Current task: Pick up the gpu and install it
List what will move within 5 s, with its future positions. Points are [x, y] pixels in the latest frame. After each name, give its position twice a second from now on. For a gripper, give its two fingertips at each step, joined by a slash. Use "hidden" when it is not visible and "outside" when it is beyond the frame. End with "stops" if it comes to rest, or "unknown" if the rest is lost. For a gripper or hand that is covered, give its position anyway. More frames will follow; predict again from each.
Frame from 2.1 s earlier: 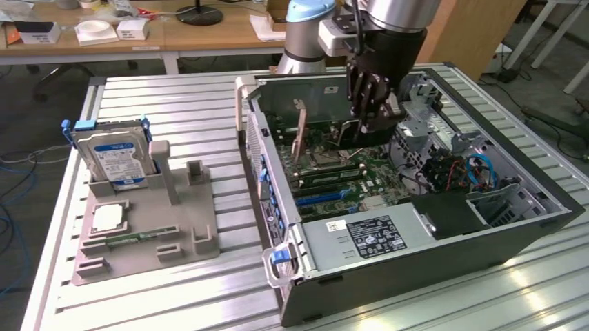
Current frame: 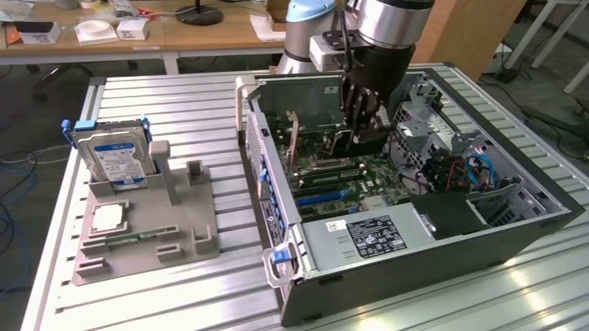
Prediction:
graphics card with metal bracket: [337, 143] [334, 147] [332, 149] [331, 152] [329, 156] [328, 159] [328, 161] [328, 163] [327, 164] stops
gripper: [347, 144]/[351, 152] [346, 147]/[350, 154] [344, 149]/[348, 156] [342, 152]/[346, 160] [340, 155]/[344, 163] [339, 158]/[343, 166] [339, 160]/[343, 167] [339, 161]/[343, 169] [339, 163]/[343, 171] stops

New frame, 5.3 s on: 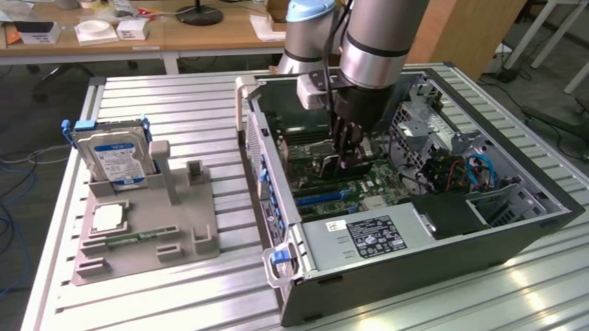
graphics card with metal bracket: [325, 168] [323, 171] [323, 173] [322, 176] stops

